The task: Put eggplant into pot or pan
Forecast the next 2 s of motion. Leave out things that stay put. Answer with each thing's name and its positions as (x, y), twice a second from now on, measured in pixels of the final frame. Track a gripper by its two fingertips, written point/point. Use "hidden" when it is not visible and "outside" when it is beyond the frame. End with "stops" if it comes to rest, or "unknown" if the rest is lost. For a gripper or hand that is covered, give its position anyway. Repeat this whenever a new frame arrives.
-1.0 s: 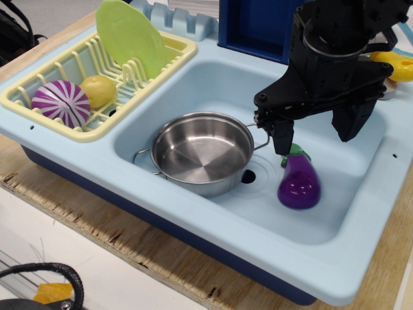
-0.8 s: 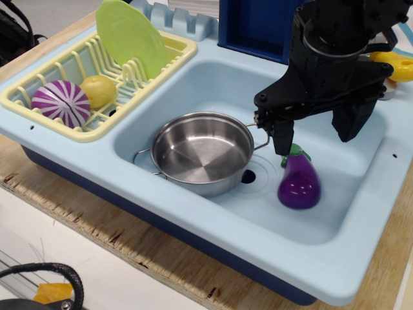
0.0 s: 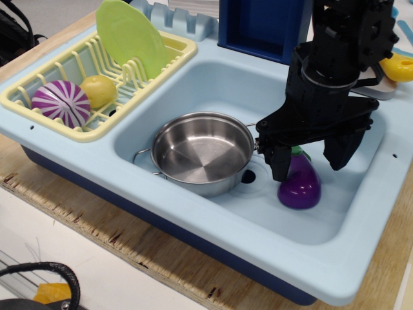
purple toy eggplant: (299, 180) (303, 179) (311, 177) (309, 150) (286, 125)
black robot gripper: (280, 180)/(337, 169) (281, 177)/(331, 165) (289, 178)/(327, 167) (287, 149)/(326, 140) (265, 124)/(304, 115)

